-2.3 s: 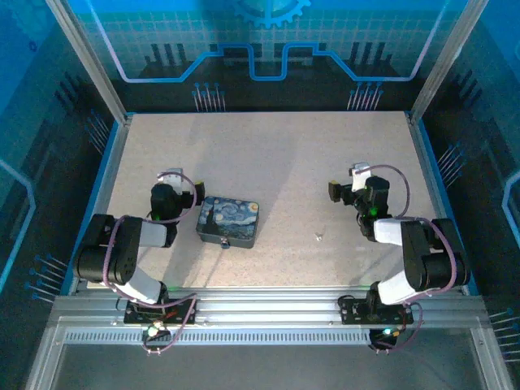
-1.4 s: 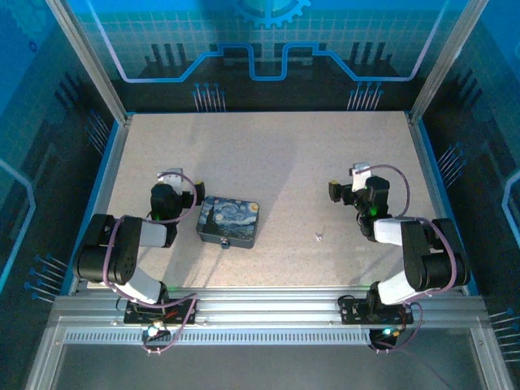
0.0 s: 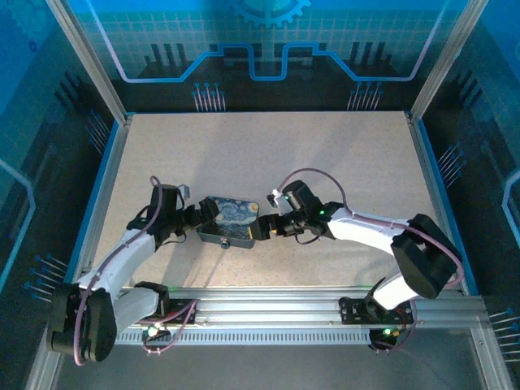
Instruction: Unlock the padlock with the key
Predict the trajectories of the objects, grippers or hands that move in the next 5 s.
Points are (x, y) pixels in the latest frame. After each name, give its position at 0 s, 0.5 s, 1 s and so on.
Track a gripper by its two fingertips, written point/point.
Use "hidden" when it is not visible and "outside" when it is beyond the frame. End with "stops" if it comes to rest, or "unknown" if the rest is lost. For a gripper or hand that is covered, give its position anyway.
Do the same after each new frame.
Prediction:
blue Starry Night tin box: (228, 222) (243, 215) (261, 204) (273, 197) stops
small blue padlock: (225, 244) (237, 237) (253, 224) (264, 216) stops
robot's left gripper: (194, 221)/(216, 210) (212, 221)/(234, 212) (238, 199)/(260, 192) (245, 183)/(267, 177) (233, 200)/(255, 195) (232, 206)/(254, 200) stops
robot's right gripper: (252, 233)/(272, 230) (246, 223)/(266, 222) (269, 201)/(290, 204) (291, 201)/(313, 204) (313, 220)/(333, 221) (315, 228)/(328, 228) (320, 230)/(331, 230) (320, 232)/(329, 232) (319, 242)/(329, 241) (322, 245)/(330, 244) (322, 245)/(328, 245)

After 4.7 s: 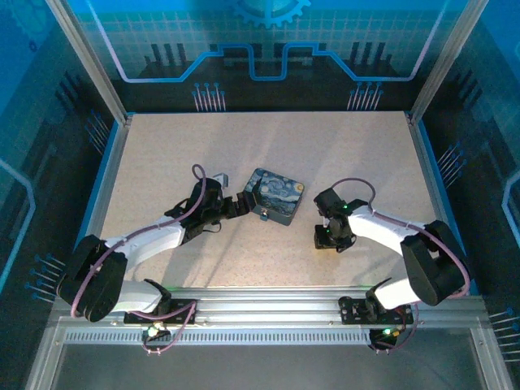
small silver key: hidden hidden (308, 227) (307, 207) (308, 190) (305, 188) (300, 188) stops
robot's left gripper: (230, 206)/(252, 200) (229, 207)/(251, 200) (232, 206)/(253, 197) (266, 187)/(283, 182) (280, 170)/(295, 169) (292, 173)/(305, 174) (300, 178)/(306, 179) (302, 180)/(302, 180) stops
robot's right gripper: (320, 245)/(329, 245) (321, 244)/(323, 244) (314, 240)/(315, 240) (310, 206)/(310, 206) (315, 189)/(315, 189) (309, 188)/(309, 188) (306, 188)/(306, 188) (309, 191)/(311, 190) (307, 192)/(310, 188) (298, 194)/(301, 191) (297, 189)/(299, 187)

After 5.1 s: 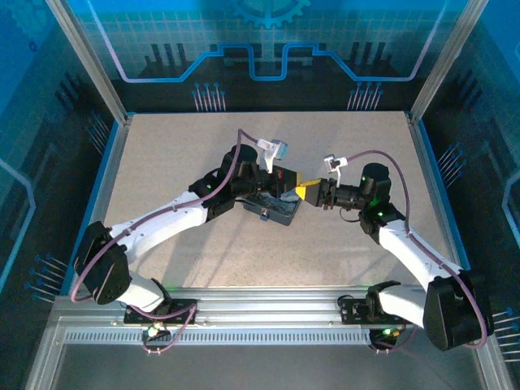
small silver key: (297, 188) (296, 188) (300, 194) (297, 192) (291, 190) (284, 188) stops
robot's left gripper: (300, 177)/(300, 177) (298, 176)/(301, 178) (259, 175)/(282, 181) (233, 211)/(256, 215) (237, 223)/(257, 227) (249, 230)/(267, 234) (256, 222)/(273, 225) (258, 215)/(273, 218) (261, 217)/(272, 220) (263, 216)/(271, 217) (266, 216)/(272, 216)
robot's right gripper: (297, 189)/(299, 187) (298, 189)/(299, 189) (304, 197)/(304, 197) (301, 196)/(301, 196) (291, 190)/(291, 190) (287, 191)/(287, 191) stops

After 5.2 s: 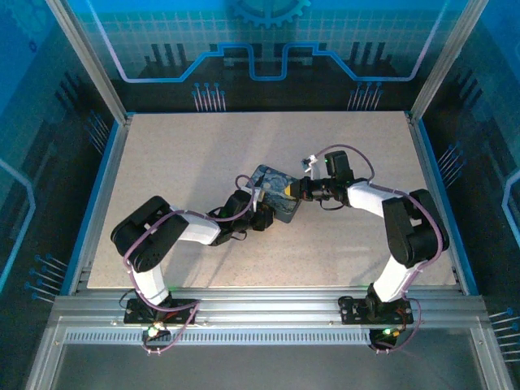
small silver key: (284, 189) (289, 195) (292, 204) (290, 222) (287, 221) (286, 220) (285, 217) (283, 214) (283, 211) stops
robot's left gripper: (266, 216)/(272, 216) (269, 215)/(273, 216) (273, 217)/(277, 217) (277, 216)/(280, 215) (278, 215)/(282, 214) stops
robot's right gripper: (286, 192)/(287, 192) (291, 182)/(291, 182) (296, 210)/(296, 210) (295, 226)/(295, 226) (292, 225)/(292, 225) (291, 224)/(291, 224) (290, 222)/(290, 222) (289, 221)/(289, 221) (288, 218)/(288, 218) (287, 217)/(287, 217) (284, 214)/(284, 214)

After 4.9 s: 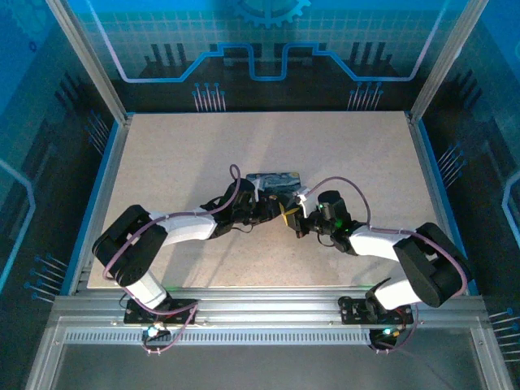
small silver key: (281, 208) (282, 212) (284, 216) (281, 220) (278, 223) stops
robot's left gripper: (278, 212)/(281, 211) (279, 211)/(282, 210) (280, 216)/(285, 213) (274, 221)/(284, 216) (265, 226)/(273, 219) (267, 224)/(273, 216) (269, 221)/(273, 215) stops
robot's right gripper: (284, 215)/(285, 215) (285, 214)/(285, 214) (287, 220)/(287, 220) (284, 224)/(284, 224) (281, 226)/(281, 226) (279, 226)/(279, 226) (278, 224)/(278, 224) (276, 223)/(276, 223) (278, 221)/(282, 224) (290, 213)/(306, 209) (290, 217)/(310, 195)

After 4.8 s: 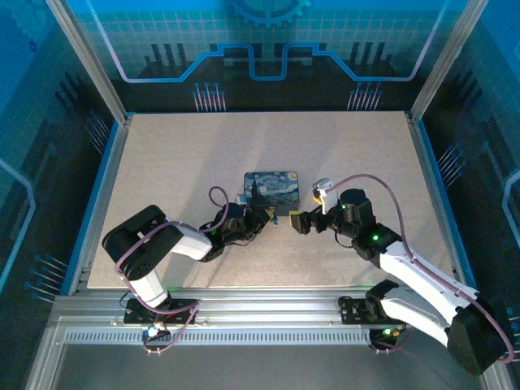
robot's right gripper: (292, 212)/(313, 198) (289, 229)/(306, 203) (288, 237)/(299, 208) (285, 238)/(294, 211) (279, 236)/(283, 218) (276, 228)/(278, 219) (276, 225)/(278, 218) (276, 223)/(277, 220) (276, 218)/(276, 218) stops

